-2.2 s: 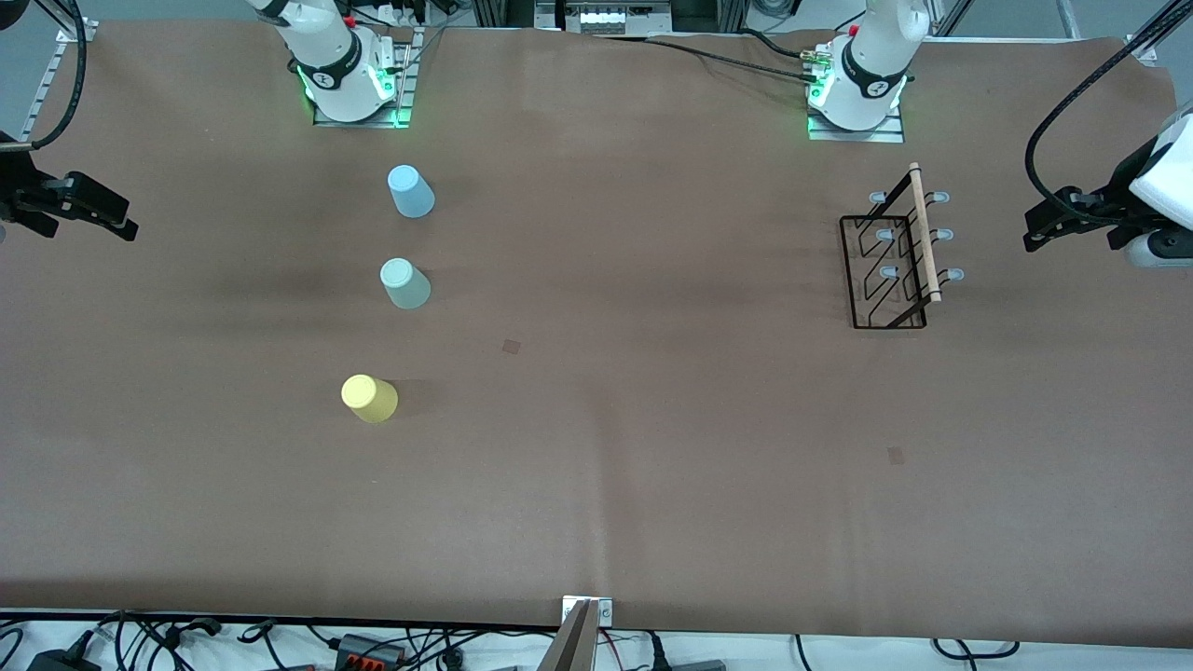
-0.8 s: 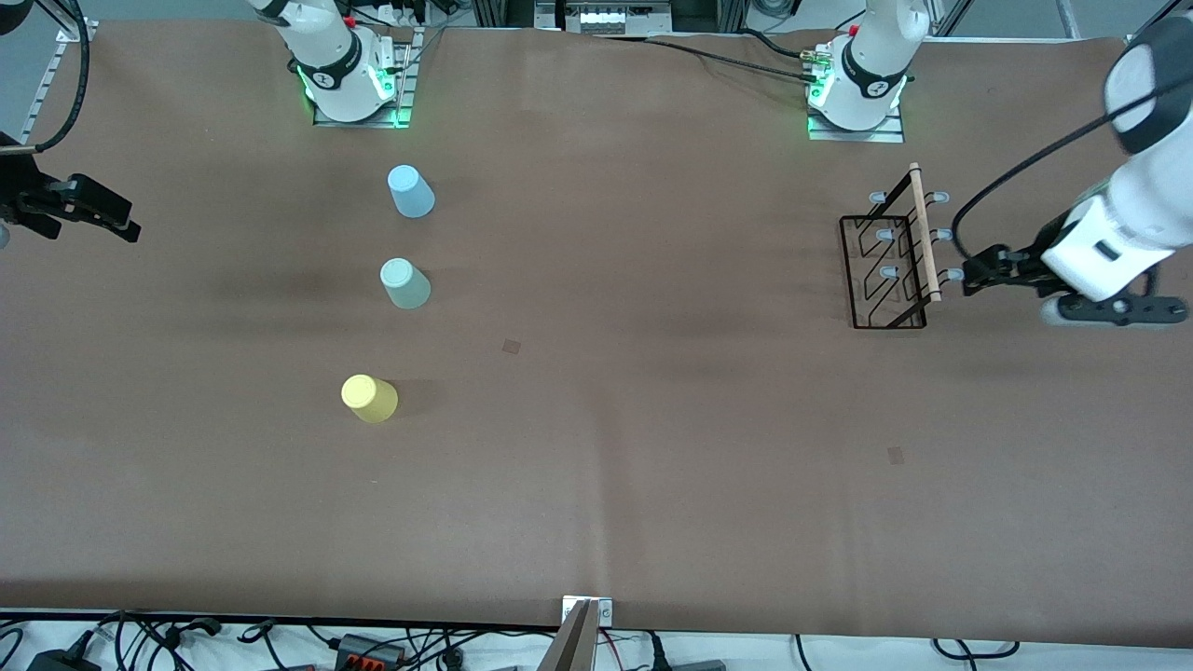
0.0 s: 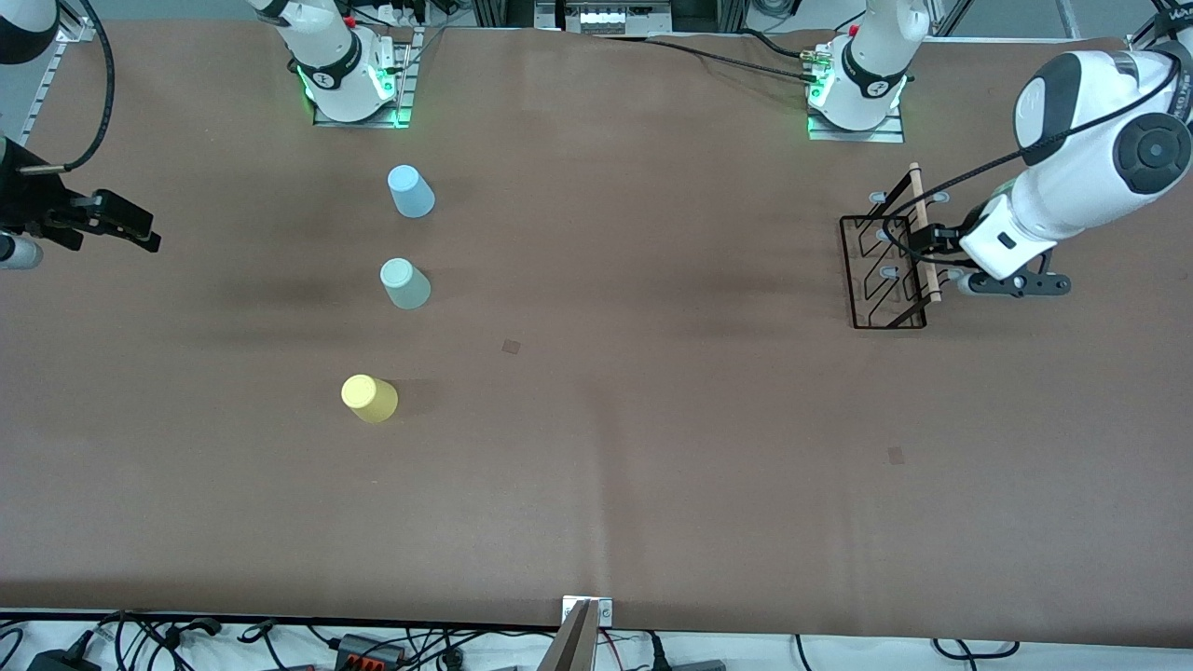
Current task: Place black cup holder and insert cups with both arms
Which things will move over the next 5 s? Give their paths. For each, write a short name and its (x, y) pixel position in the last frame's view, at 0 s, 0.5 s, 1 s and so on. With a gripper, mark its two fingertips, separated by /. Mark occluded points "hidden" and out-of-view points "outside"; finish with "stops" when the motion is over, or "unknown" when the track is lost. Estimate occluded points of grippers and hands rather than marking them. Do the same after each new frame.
black wire cup holder with wooden handle: (895, 259) (895, 259) (895, 259) (895, 259) (895, 259) (898, 262) (889, 274) (788, 282) (660, 287) (623, 294) (595, 302)
robot's left gripper: (914, 255)/(972, 257) (906, 243)/(961, 243) (909, 240)/(961, 240) (911, 239)/(948, 238) (914, 240)/(937, 240) (920, 241)/(929, 241) (919, 253)/(929, 254) (805, 261)/(815, 262) (655, 262)/(665, 262) (586, 275)/(595, 274) (567, 283)/(580, 282)
robot's right gripper: (82, 244)/(154, 246) (97, 260)/(167, 262) (92, 262)/(162, 264) (101, 273)/(169, 275) (102, 273)/(170, 275) (90, 269)/(161, 271) (78, 261)/(151, 264) (97, 264)/(167, 266) (210, 287)/(272, 281) (298, 306)/(351, 299) (349, 302)/(400, 299)

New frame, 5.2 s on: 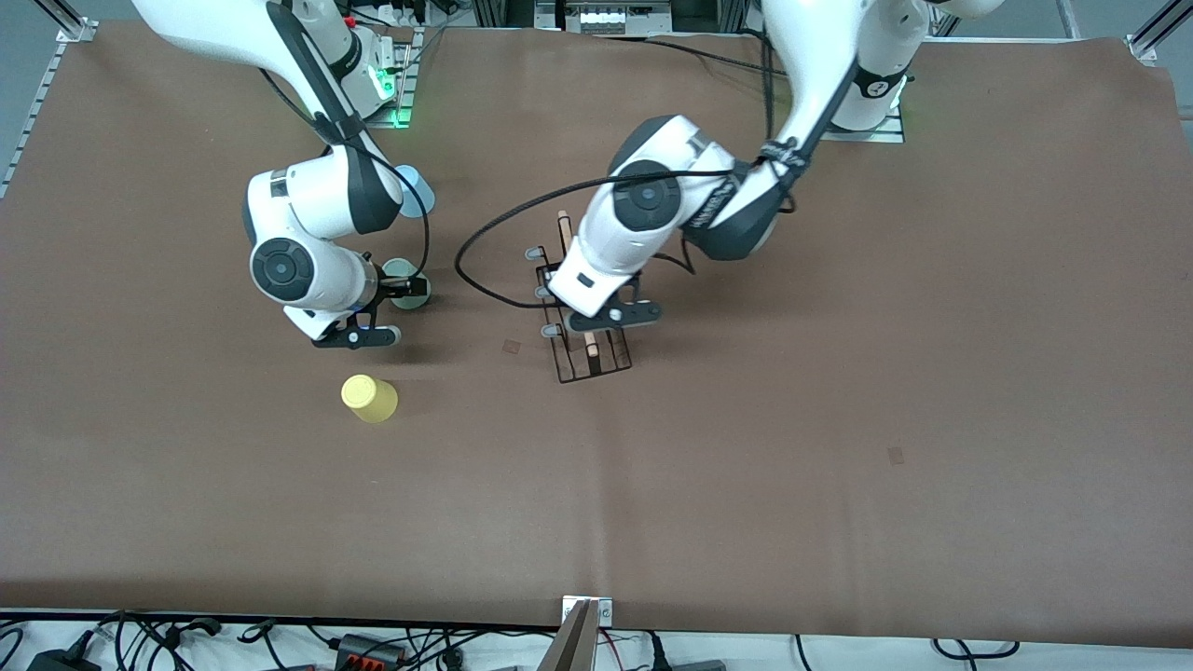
pale green cup: (405, 283) (405, 284) (406, 285) (406, 287) (418, 286) (461, 272) (509, 261) (527, 255) (539, 253) (537, 262) (535, 267)
robot's left gripper: (565, 291)/(595, 287) (704, 333)/(753, 324) (832, 359)/(890, 353) (952, 345)/(1018, 340) (1003, 315)/(1075, 309) (971, 301)/(1042, 299) (901, 262)/(971, 270) (880, 222)/(953, 239) (965, 255)/(1040, 260) (979, 273)/(1051, 274) (971, 298)/(1043, 295)
robot's right gripper: (363, 292)/(413, 291) (369, 279)/(418, 278) (372, 273)/(420, 273) (375, 271)/(419, 272) (378, 275)/(412, 276) (430, 249)/(469, 248) (489, 236)/(527, 236) (504, 233)/(541, 232) (511, 232)/(547, 231) (505, 239)/(557, 238) (455, 271)/(512, 280)

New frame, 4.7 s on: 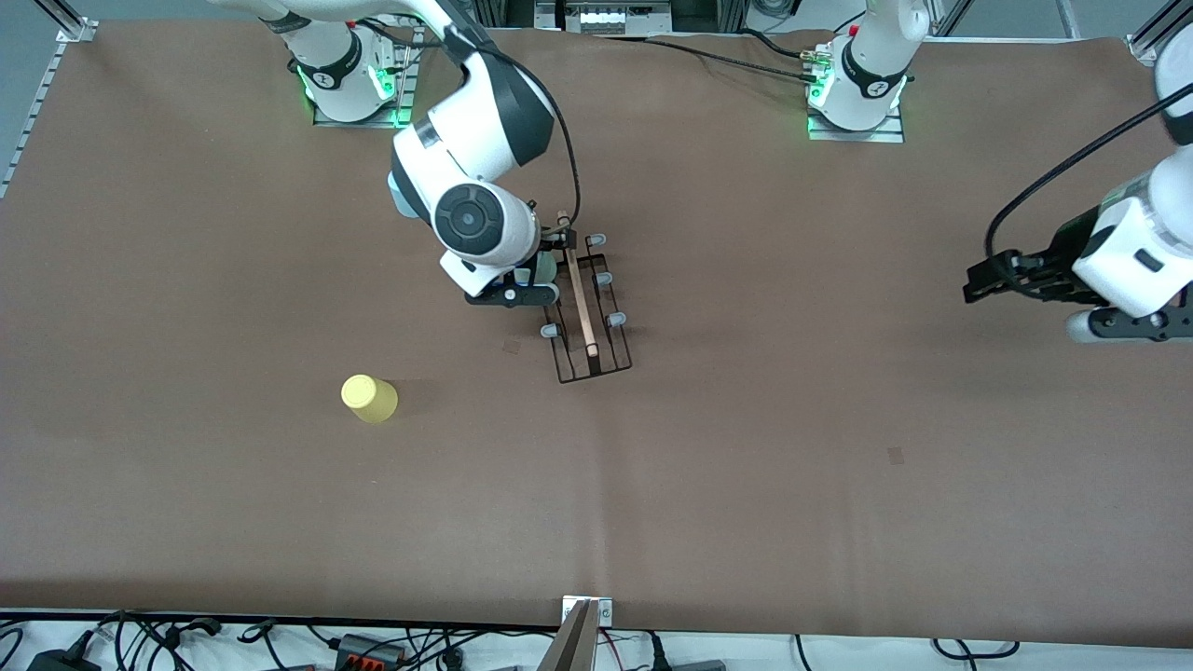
yellow cup: (369, 397) (369, 397) (369, 397) (369, 397) (369, 397) (369, 397) (368, 410) (406, 400) (470, 371) (534, 342) (552, 334)
robot's left gripper: (967, 296)/(1038, 295) (997, 293)/(1068, 286) (1022, 256)/(1096, 248) (1022, 263)/(1095, 256) (1017, 260)/(1089, 252) (1017, 255)/(1089, 248) (1026, 258)/(1098, 249) (1027, 260)/(1098, 252) (1028, 264)/(1098, 256) (1027, 264)/(1098, 257) (1036, 273)/(1109, 265)
robot's right gripper: (502, 243)/(556, 243) (395, 309)/(451, 325) (324, 392)/(375, 409) (318, 387)/(369, 396) (330, 382)/(380, 389) (333, 386)/(383, 393) (342, 390)/(376, 395) (388, 379)/(427, 379) (479, 336)/(520, 338) (511, 322)/(550, 324) (528, 315)/(566, 316)

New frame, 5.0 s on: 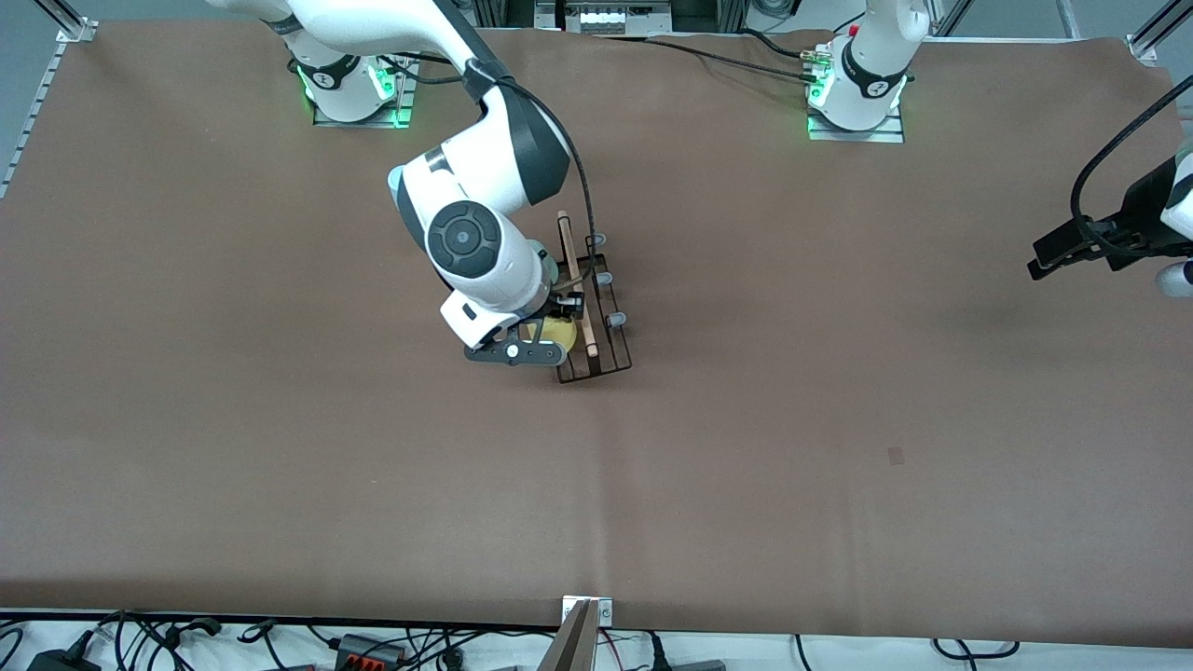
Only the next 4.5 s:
robot's left gripper: (1034, 273)/(1107, 265) (1036, 274)/(1110, 266) (1036, 274)/(1110, 266) (1036, 274)/(1109, 266) (1036, 274)/(1110, 266) (1031, 275)/(1105, 269) (1006, 274)/(1079, 270) (994, 278)/(1066, 275) stops
robot's right gripper: (527, 315)/(565, 317) (528, 317)/(566, 319) (508, 328)/(564, 332) (378, 336)/(442, 345) (283, 339)/(350, 353) (198, 349)/(264, 364) (31, 328)/(101, 338) (28, 311)/(103, 317) (72, 270)/(141, 274) (79, 248)/(148, 251)

